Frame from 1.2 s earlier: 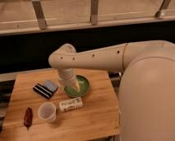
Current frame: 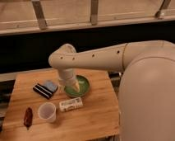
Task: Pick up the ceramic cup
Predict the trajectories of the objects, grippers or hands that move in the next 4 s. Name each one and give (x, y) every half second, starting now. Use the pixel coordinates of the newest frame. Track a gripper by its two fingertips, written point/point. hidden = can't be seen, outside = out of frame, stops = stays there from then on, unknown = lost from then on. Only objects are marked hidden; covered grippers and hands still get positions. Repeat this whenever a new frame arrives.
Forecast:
robot's right gripper: (62, 93)/(79, 91) (62, 93)/(79, 91) (62, 93)/(79, 91) (45, 96)/(63, 90) (34, 105)/(54, 96) (45, 103)/(62, 96) (49, 107)/(65, 101) (51, 110)/(66, 104) (57, 108)/(60, 107)

